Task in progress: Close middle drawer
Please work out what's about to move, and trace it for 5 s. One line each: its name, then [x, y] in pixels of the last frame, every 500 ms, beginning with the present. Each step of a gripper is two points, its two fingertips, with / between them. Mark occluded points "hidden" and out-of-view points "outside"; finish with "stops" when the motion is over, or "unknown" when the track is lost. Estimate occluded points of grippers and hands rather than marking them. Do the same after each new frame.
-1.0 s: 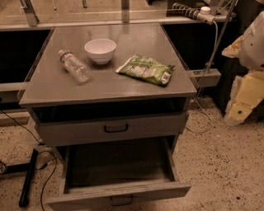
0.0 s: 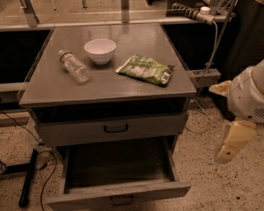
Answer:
robot gripper with yellow fingers: [210, 89]/[219, 161] [200, 123]/[205, 169] [195, 155]/[197, 167] [192, 160]/[193, 164] [189, 162]/[191, 166] [184, 167]/[186, 171] [178, 178]/[180, 183] [174, 185]/[175, 189] [170, 189]/[171, 192] [161, 196]/[163, 200] [156, 201]/[157, 205]

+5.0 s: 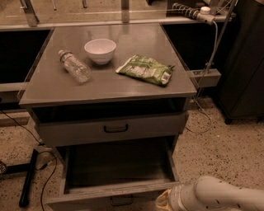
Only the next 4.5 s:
gray wooden drawer with black handle: [119, 172] [119, 172] [119, 172] [119, 172] [119, 171] [118, 160] [117, 149] [116, 141] [116, 138] [116, 138]
robot gripper with yellow fingers: [156, 201]/[157, 205] [151, 199]/[152, 203] [150, 198]/[151, 202] [150, 197]/[150, 204] [151, 195]/[149, 209] [151, 183]/[149, 196] [150, 172]/[149, 181] [150, 163]/[149, 169] [148, 157]/[148, 160] [148, 157]/[148, 160]

